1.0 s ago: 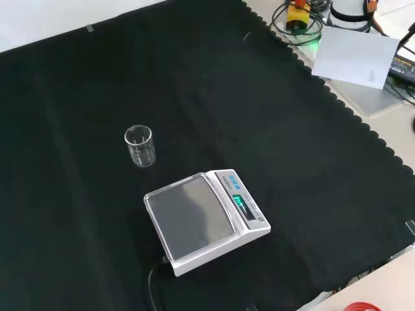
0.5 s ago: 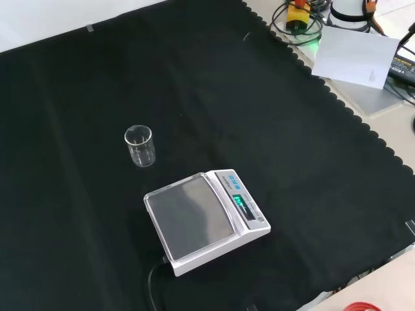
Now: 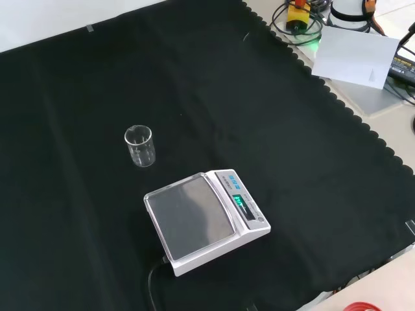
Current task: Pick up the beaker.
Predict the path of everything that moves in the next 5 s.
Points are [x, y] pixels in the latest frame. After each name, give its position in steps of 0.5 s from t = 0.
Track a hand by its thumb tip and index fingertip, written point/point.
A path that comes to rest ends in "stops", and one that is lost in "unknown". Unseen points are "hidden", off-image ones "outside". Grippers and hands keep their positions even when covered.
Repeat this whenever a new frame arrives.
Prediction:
clear glass beaker: [141, 146] [141, 146] [141, 146] [141, 146] [141, 146] [141, 146] [141, 146] [145, 146] [150, 145] [145, 143] [137, 129]
white robot hand: outside outside [207, 25]/[154, 7] [190, 68]/[133, 42] [166, 100]/[107, 81] [158, 131]/[99, 121] [169, 138]/[112, 132] [167, 145]/[122, 140] [165, 153]/[132, 148] [159, 152]/[128, 142] [153, 138]/[119, 128]

